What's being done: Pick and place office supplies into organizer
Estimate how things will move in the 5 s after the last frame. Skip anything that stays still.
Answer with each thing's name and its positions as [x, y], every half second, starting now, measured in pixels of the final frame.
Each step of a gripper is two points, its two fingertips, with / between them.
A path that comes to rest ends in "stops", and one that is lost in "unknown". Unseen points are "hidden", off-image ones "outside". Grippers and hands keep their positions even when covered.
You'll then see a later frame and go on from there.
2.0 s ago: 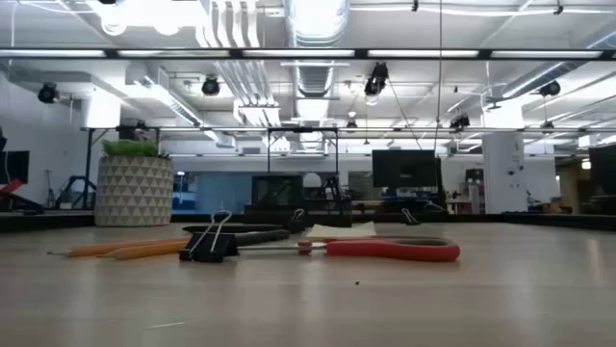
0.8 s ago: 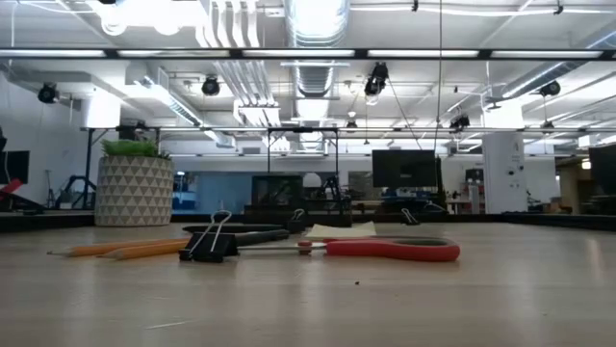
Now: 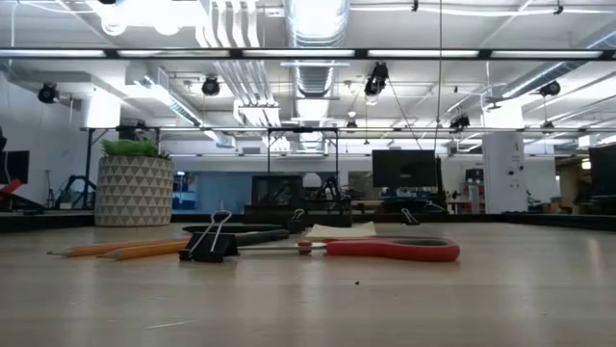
robot's right gripper: outside outside outside outside outside [400, 25]/[412, 31] [395, 114]/[412, 118] [399, 156]/[403, 158] [400, 185]/[400, 186] [410, 197]/[411, 197] [407, 200]/[411, 200]

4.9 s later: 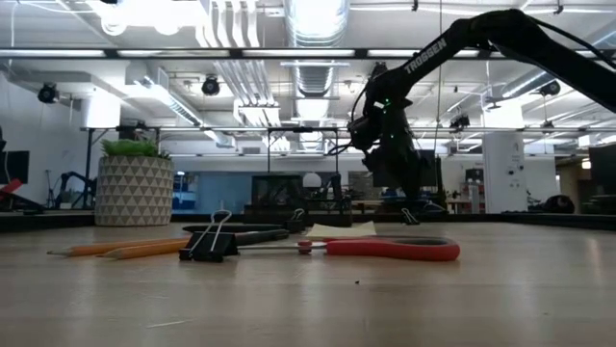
small black binder clip: [411, 218] [411, 218] [411, 218] [411, 218] [411, 218] [414, 217] [405, 207] [374, 182] [340, 174] [330, 174] [329, 174]
robot's right gripper: [411, 200]/[413, 201] [402, 202]/[417, 201] [398, 210]/[412, 209] [395, 210]/[408, 210] [403, 215]/[413, 214] [403, 215]/[408, 215] [410, 213]/[414, 213] [384, 183]/[389, 184] [329, 163]/[333, 165] stops

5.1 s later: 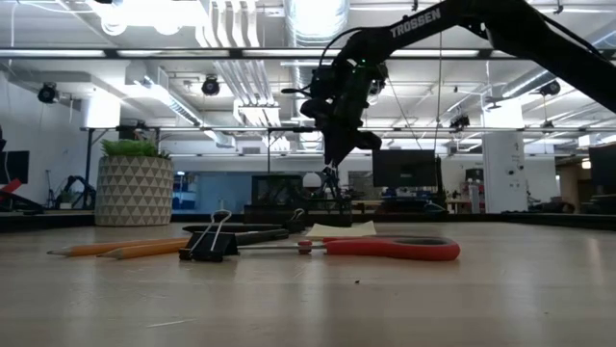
small black binder clip: [329, 174] [318, 171] [291, 161] [282, 188] hidden hidden hidden hidden hidden hidden hidden
robot's left gripper: outside outside outside outside outside outside outside outside [203, 32]/[203, 32] [246, 100]/[246, 100] [259, 162]/[259, 162]
robot's right gripper: [327, 164]/[331, 167] [326, 164]/[330, 166] [289, 152]/[293, 155] [279, 172]/[283, 174] [279, 182]/[289, 187] [283, 158]/[294, 166] [268, 173]/[272, 177] [263, 177]/[270, 181] [314, 46]/[321, 53] [392, 27]/[400, 33] [413, 27]/[422, 34]

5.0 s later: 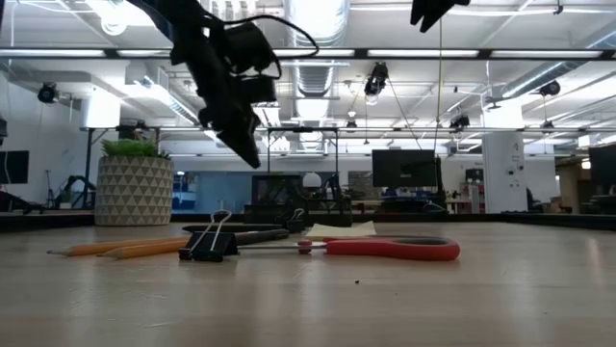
robot's left gripper: [259, 162]/[259, 162] [261, 176]/[257, 178] [262, 206]/[256, 209] [263, 223]/[258, 226] [261, 217]/[259, 219] [262, 215]/[257, 219] [260, 221]/[255, 224] [259, 225]/[255, 226] [269, 200]/[268, 200] [268, 185]/[268, 186] [267, 196]/[267, 198]
robot's right gripper: [413, 27]/[422, 34] [432, 46]/[442, 54] [434, 53]/[443, 60] [436, 51]/[445, 59] [436, 51]/[444, 58] [437, 49]/[443, 58] [427, 46]/[436, 56] [421, 45]/[430, 54] stops

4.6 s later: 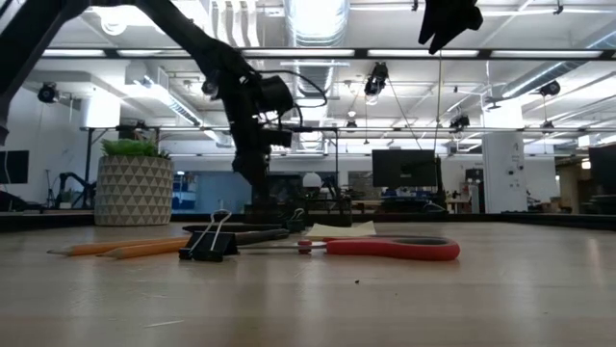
robot's left gripper: [265, 192]/[265, 193] [267, 195]/[267, 198] [279, 167]/[280, 166] [309, 163]/[298, 164] [310, 180]/[305, 182] [300, 173]/[306, 176] [297, 186]/[305, 192] [297, 186]/[307, 191] [297, 205]/[307, 212] [293, 206]/[300, 212] [293, 211]/[294, 212]
robot's right gripper: [420, 45]/[428, 54] [419, 44]/[428, 54] [419, 44]/[428, 53] [429, 46]/[435, 56] [437, 43]/[442, 53] [437, 43]/[442, 52] [449, 38]/[456, 45] [475, 18]/[480, 26] [475, 16]/[480, 25] [469, 16]/[474, 24] [467, 17]/[472, 25]

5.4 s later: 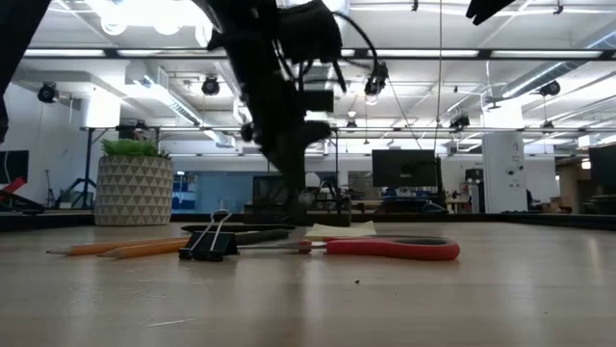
black binder clip: [296, 203] [279, 179] hidden hidden hidden hidden hidden hidden hidden hidden hidden
robot's left gripper: [300, 183]/[300, 183] [269, 151]/[269, 151] [268, 163]/[268, 163] [267, 171]/[267, 171] [267, 174]/[274, 174] [227, 143]/[217, 124] [243, 181]/[233, 163] [232, 193]/[220, 175] [226, 210]/[214, 194] [221, 223]/[209, 208] [222, 222]/[210, 206]
robot's right gripper: [466, 19]/[473, 25] [457, 15]/[465, 21] [457, 16]/[468, 21] [458, 20]/[471, 21] [435, 40]/[445, 44] [421, 57]/[424, 65] [430, 45]/[432, 54] stops

